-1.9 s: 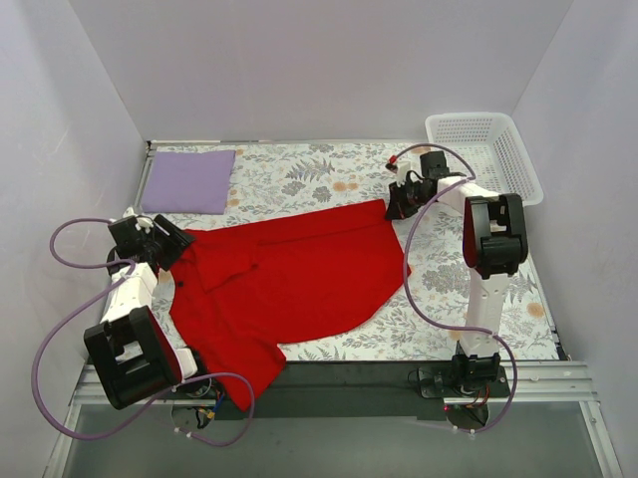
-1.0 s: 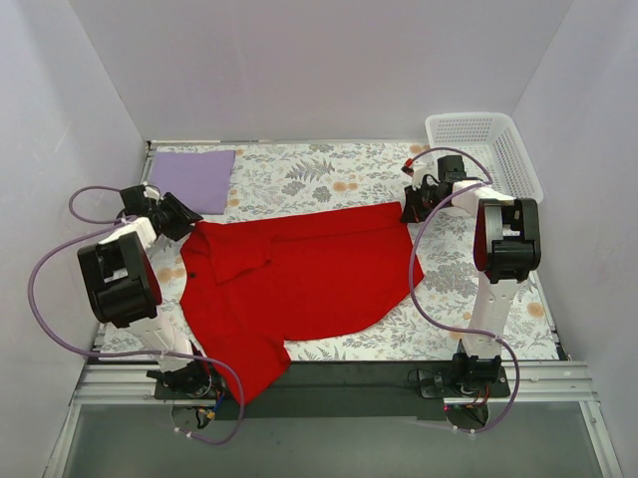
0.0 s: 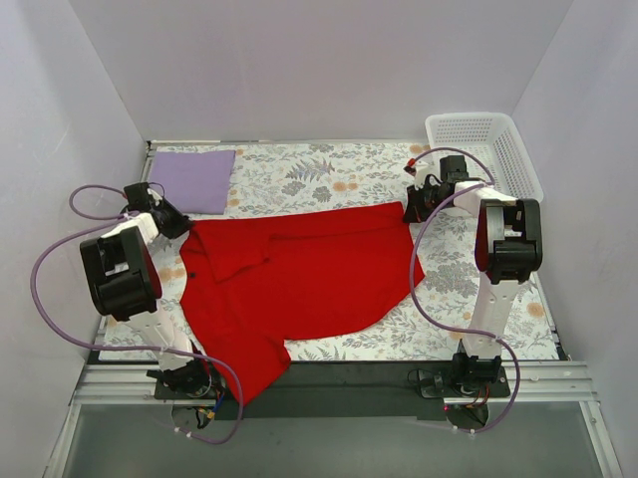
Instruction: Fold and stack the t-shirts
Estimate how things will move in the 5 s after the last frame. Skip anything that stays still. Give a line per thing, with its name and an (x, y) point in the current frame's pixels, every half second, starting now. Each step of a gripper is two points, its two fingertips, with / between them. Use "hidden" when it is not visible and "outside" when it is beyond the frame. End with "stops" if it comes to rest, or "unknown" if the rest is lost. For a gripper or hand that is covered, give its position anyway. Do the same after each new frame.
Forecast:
robot's left gripper: (194, 220)/(194, 220) (191, 231)/(191, 226) (197, 226)/(196, 217) (205, 230)/(205, 225) (204, 236)/(204, 236) (193, 231)/(193, 223) (215, 269)/(214, 260) (221, 269)/(221, 269) (224, 270)/(224, 268) (203, 249)/(203, 229) (196, 246)/(197, 227)

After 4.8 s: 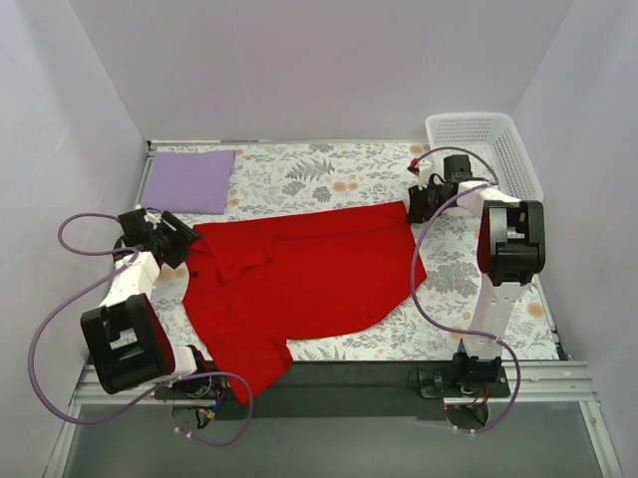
robot's left gripper: (199, 248)/(198, 229) (196, 244)/(197, 225) (195, 241)/(196, 226) (197, 229)/(198, 221) (200, 230)/(201, 224) (193, 225)/(195, 212) (197, 225)/(200, 212) (200, 226)/(201, 220) (201, 226)/(202, 223) (201, 225)/(201, 225) (197, 210)/(197, 210)
robot's right gripper: (408, 220)/(413, 217) (398, 228)/(408, 219) (384, 240)/(389, 227) (383, 243)/(388, 231) (383, 243)/(388, 231) (386, 244)/(392, 234) (387, 222)/(397, 214) (388, 222)/(399, 214) (392, 221)/(402, 213) (392, 221)/(403, 213) (395, 210)/(407, 202)

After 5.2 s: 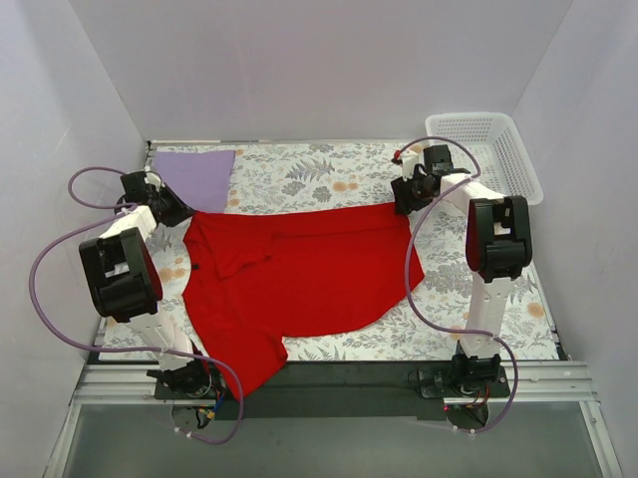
red t-shirt: (288, 279) (288, 277) (286, 257) (288, 249) stops
robot's left gripper: (197, 208)/(197, 208) (198, 206)/(198, 206) (197, 183)/(197, 183) (197, 176)/(199, 166) (193, 187)/(193, 161) (239, 254)/(242, 232) (240, 269)/(245, 247) (242, 271)/(247, 249) (242, 271)/(247, 249) (244, 273)/(249, 251) (253, 288)/(256, 263)
robot's right gripper: (396, 211)/(408, 204) (399, 206)/(399, 206) (401, 202)/(401, 202) (397, 188)/(405, 184) (382, 186)/(396, 169) (398, 280)/(404, 263) (403, 261)/(412, 250) (408, 257)/(415, 252) (407, 261)/(412, 258) (408, 258)/(408, 258) (407, 250)/(407, 250)

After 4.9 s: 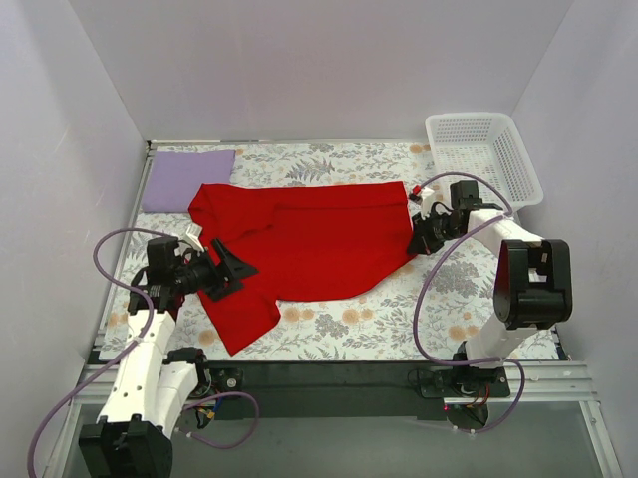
robot's left gripper: (252, 284)/(254, 260) (260, 307)/(267, 280) (262, 324)/(271, 297) (262, 330)/(271, 303) (245, 341)/(250, 324) (240, 346)/(243, 331) (242, 351)/(244, 339) (243, 345)/(244, 341) (247, 334)/(247, 334) (257, 309)/(257, 309) (258, 297)/(258, 297)

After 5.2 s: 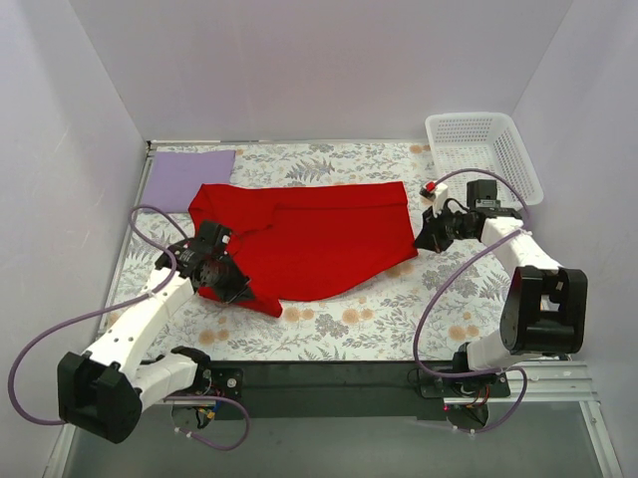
red t-shirt: (292, 242) (293, 238) (295, 233) (297, 229) stops
robot's left gripper: (257, 291)/(257, 291) (251, 270)/(251, 270) (240, 249)/(240, 249) (232, 229)/(232, 229) (238, 218)/(238, 218) (235, 206)/(235, 206) (235, 205)/(235, 205) (234, 199)/(234, 199) (237, 196)/(237, 196) (239, 191)/(239, 191) (242, 189)/(242, 189)
robot's right gripper: (414, 244)/(414, 244) (419, 241)/(419, 241) (425, 235)/(425, 235) (423, 232)/(423, 232) (421, 234)/(421, 234) (420, 228)/(420, 228) (420, 227)/(420, 227) (419, 224)/(419, 224) (416, 221)/(425, 217) (414, 228)/(423, 222) (413, 228)/(421, 222)

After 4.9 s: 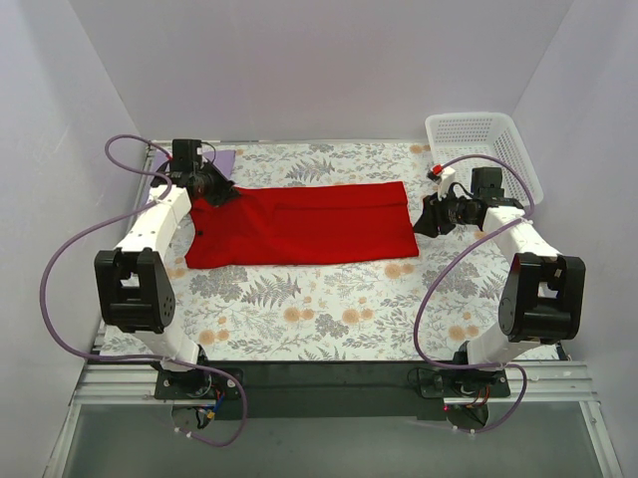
robot's left gripper: (241, 188)/(241, 188) (244, 187)/(244, 187) (245, 185)/(245, 185) (246, 184)/(246, 184) (245, 184)/(248, 171) (209, 194)/(214, 166) (211, 252)/(216, 224) (212, 258)/(215, 231) stops
robot's right gripper: (413, 228)/(422, 222) (413, 228)/(421, 222) (413, 228)/(421, 222) (413, 228)/(422, 222) (413, 228)/(422, 222) (400, 238)/(407, 230) (312, 215)/(316, 207) (287, 205)/(292, 204) (273, 213)/(279, 213) stops

